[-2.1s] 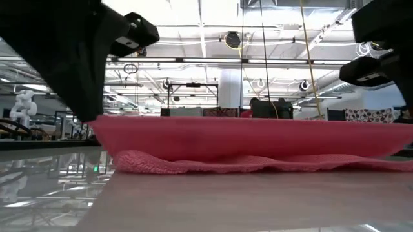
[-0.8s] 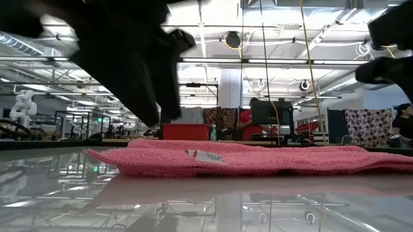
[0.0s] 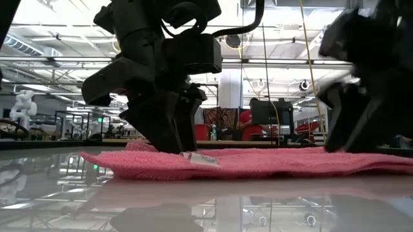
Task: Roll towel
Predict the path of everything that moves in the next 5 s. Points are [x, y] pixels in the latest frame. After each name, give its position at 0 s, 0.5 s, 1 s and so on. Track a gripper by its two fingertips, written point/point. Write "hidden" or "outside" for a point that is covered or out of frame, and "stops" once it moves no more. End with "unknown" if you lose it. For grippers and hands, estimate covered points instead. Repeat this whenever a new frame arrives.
pink towel: [266, 162] [266, 162] [245, 159] [241, 159] [241, 159] [237, 160] [248, 159] [260, 158] [265, 157] stops
robot's left gripper: [191, 163]/[177, 170] [175, 162]/[164, 169] [205, 144]/[204, 142] [211, 131]/[209, 137] [238, 129]/[236, 135] [228, 159]/[225, 166] [213, 161]/[215, 168] [213, 140]/[214, 146] [219, 116]/[212, 124] [208, 106]/[192, 120] [208, 137]/[189, 157]
robot's right gripper: [347, 156]/[328, 154] [354, 183]/[334, 173] [299, 158]/[290, 150] [275, 140]/[270, 135] [271, 131]/[274, 132] [281, 166]/[279, 160] [283, 160]/[277, 153] [296, 150]/[288, 145] [303, 85]/[288, 89] [373, 136]/[331, 123] [337, 167]/[308, 148]

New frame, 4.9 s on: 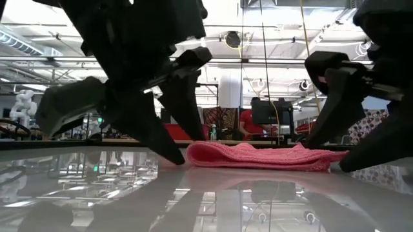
pink towel: [265, 157] [268, 156] [268, 158] [274, 158] [281, 157] [289, 155] [297, 152] [305, 151] [312, 152] [322, 154] [332, 153]
robot's left gripper: [204, 140]/[184, 159] [215, 136]/[199, 154] [222, 153]/[207, 172] [215, 167]/[210, 172] [217, 157]/[200, 177] [212, 154]/[192, 178] [234, 150]/[215, 177] [238, 178]/[224, 202] [230, 195]/[229, 196] [246, 167]/[246, 167] [263, 142]/[263, 142]
robot's right gripper: [336, 164]/[307, 145] [334, 167]/[306, 149] [330, 171]/[314, 161] [329, 160]/[329, 159] [336, 162]/[336, 162] [335, 113]/[335, 113] [336, 123]/[336, 123] [336, 123]/[336, 123] [338, 125]/[338, 125] [401, 145]/[401, 145] outside

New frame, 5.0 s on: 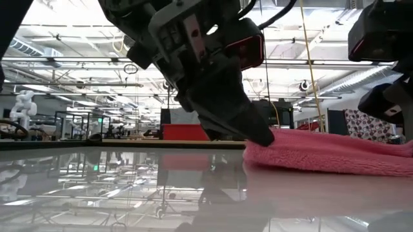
pink towel: [332, 153] [331, 155] [330, 155] [328, 156] [323, 159] [328, 155] [335, 153] [335, 155] [329, 154] stops
robot's left gripper: [263, 142]/[263, 142] [255, 148]/[255, 148] [258, 146]/[258, 146] [256, 147]/[256, 147] [256, 148]/[256, 148] [259, 137]/[258, 131] [256, 90]/[240, 109] [279, 109]/[260, 151] [273, 134]/[255, 169] [245, 158]/[222, 186] [248, 157]/[234, 175]
robot's right gripper: outside outside outside outside/[387, 152] [389, 186]/[373, 176] [393, 173]/[393, 172] [393, 133]/[393, 133] [375, 155]/[375, 155] [362, 144]/[362, 144] [361, 142]/[361, 142] [360, 137]/[360, 137]

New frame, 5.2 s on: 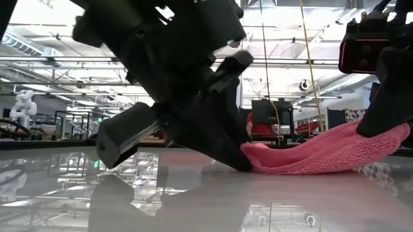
pink towel: [328, 153] [338, 151] [337, 149] [334, 151] [329, 154] [329, 154] [327, 157] [325, 157] stops
robot's left gripper: [251, 162]/[245, 170] [251, 171]/[251, 171] [261, 136]/[261, 136] [244, 158]/[244, 158] [248, 157]/[248, 157] [248, 156]/[248, 156] [247, 155]/[247, 155] [247, 154]/[247, 154] [253, 143]/[253, 143] [252, 144]/[253, 141] [254, 144]/[254, 126]
robot's right gripper: [360, 134]/[360, 135] [384, 134]/[383, 134] outside outside outside outside/[404, 130] outside/[368, 156] [384, 175]/[355, 157] [389, 181]/[361, 165] [392, 185]/[371, 172] [383, 179]/[383, 178]

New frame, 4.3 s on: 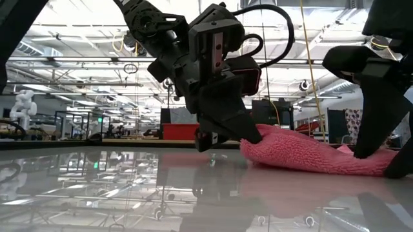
pink towel: [321, 153] [323, 154] [324, 155] [324, 156] [324, 157] [327, 158] [315, 154] [269, 149] [263, 150] [257, 151] [288, 146]
robot's left gripper: [256, 139]/[256, 139] [254, 148]/[255, 136] [251, 116]/[241, 118] [263, 123]/[245, 146] [264, 144]/[245, 166] [265, 155]/[258, 164] [236, 171]/[236, 171] [185, 161]/[185, 161] [146, 163]/[146, 163] [193, 151]/[193, 151] [203, 137]/[203, 137]
robot's right gripper: [395, 187]/[367, 171] [384, 179]/[383, 178] [383, 179]/[383, 179] [385, 181]/[385, 181] [386, 181]/[386, 181] [386, 182]/[385, 182] [364, 160]/[364, 160] [291, 150]/[291, 150] [248, 152]/[248, 152] [315, 167]/[315, 167] [357, 146]/[357, 146]

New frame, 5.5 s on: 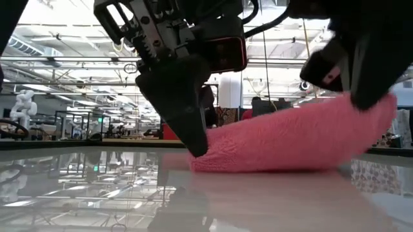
pink towel: [294, 139] [290, 152] [286, 157] [284, 159] [282, 158] [280, 156] [276, 157] [269, 159] [258, 146] [254, 143] [260, 150]
robot's left gripper: [192, 155]/[192, 155] [189, 159]/[189, 159] [181, 174]/[181, 174] [182, 175]/[182, 174] [186, 174]/[186, 173] [186, 174]/[186, 173] [186, 173]/[186, 173] [196, 170]/[190, 162] [194, 116]/[182, 119] [227, 93]/[213, 103] [234, 154]/[219, 168]
robot's right gripper: [366, 110]/[366, 110] [364, 155]/[364, 155] [376, 161]/[365, 163] outside/[375, 98] [383, 177]/[345, 153] [365, 164]/[337, 141] [353, 184]/[333, 166] [348, 184]/[347, 184] [339, 140]/[339, 140] [307, 126]/[307, 126] [317, 141]/[317, 141]

